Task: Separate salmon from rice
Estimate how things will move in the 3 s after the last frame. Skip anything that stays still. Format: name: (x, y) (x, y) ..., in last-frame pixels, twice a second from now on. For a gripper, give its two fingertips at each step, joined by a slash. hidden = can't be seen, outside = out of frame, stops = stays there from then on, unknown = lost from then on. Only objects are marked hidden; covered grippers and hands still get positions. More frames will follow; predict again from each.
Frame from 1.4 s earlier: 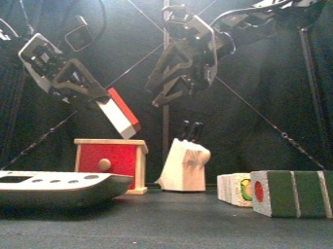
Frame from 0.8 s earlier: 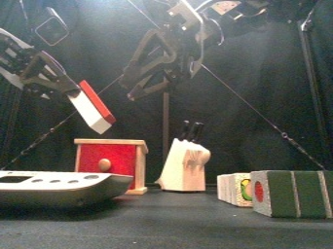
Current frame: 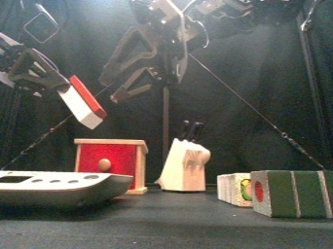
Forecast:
orange toy salmon slice: (88, 97) (90, 95) (92, 94) (94, 93) (99, 94) (104, 95) (108, 97)
white toy rice block: (80, 107) (82, 105) (84, 104) (85, 102) (90, 103) (95, 104) (100, 106)
left gripper: (68, 87)/(65, 93) (70, 85)/(67, 91) (72, 83)/(69, 89) (74, 81)/(71, 87) (79, 84)/(76, 90) (83, 86)/(80, 93) (87, 88)/(84, 96)
right gripper: (102, 83)/(113, 100) (99, 87)/(110, 100) (95, 92)/(106, 101) (92, 96)/(102, 101) (97, 97)/(107, 102) (102, 99)/(111, 103) (108, 100)/(116, 104)

